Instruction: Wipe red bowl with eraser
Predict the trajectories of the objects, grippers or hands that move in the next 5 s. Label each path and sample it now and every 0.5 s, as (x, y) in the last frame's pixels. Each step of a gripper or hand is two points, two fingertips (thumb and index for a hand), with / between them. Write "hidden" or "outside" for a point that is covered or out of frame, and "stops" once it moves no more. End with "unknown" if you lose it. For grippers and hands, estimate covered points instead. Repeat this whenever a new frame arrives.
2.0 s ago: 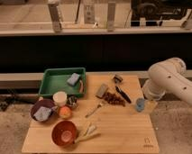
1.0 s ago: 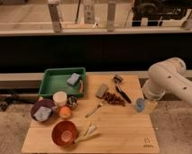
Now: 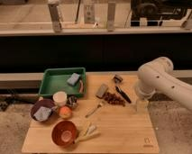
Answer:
small white brush: (89, 25) (89, 25) (89, 25) (89, 25) (89, 25) (89, 25) (89, 25) (89, 25) (89, 25) (86, 25) (74, 26)
human hand: outside outside outside outside outside outside outside (106, 14)/(104, 15) (97, 25)/(94, 26) (93, 22)/(89, 22) (89, 23)/(86, 23)
robot's right gripper: (137, 110)/(130, 89) (133, 109)/(124, 88) (125, 107)/(116, 88) (120, 106)/(111, 87) (117, 104)/(108, 86) (114, 102)/(105, 85) (112, 100)/(103, 83) (111, 97)/(102, 82) (111, 95)/(102, 80) (111, 93)/(102, 78) (109, 93)/(101, 79)

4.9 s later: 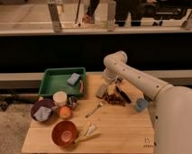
human hand: (87, 23)/(83, 22) (99, 26)/(95, 26) (100, 19)/(97, 21) (112, 19)/(110, 21) (121, 20)/(118, 21) (123, 17)/(120, 18) outside outside outside outside outside
robot's right gripper: (110, 94)/(101, 79) (109, 94)/(101, 80) (109, 95)/(101, 81) (109, 95)/(101, 81) (109, 96)/(101, 82) (109, 96)/(101, 82) (109, 96)/(100, 82) (111, 92)/(101, 80) (113, 89)/(100, 78) (112, 89)/(97, 81) (112, 91)/(97, 85)

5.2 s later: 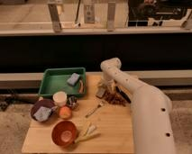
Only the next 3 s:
grey rectangular eraser: (102, 91) (103, 93) (101, 92) (100, 87) (94, 91) (88, 97) (84, 103)
robot's right gripper: (111, 91)/(97, 86) (107, 90)/(101, 88) (104, 89)/(103, 88) (104, 83)/(103, 83) (103, 83)/(102, 82) (96, 91)/(95, 90) (87, 98)/(85, 98)

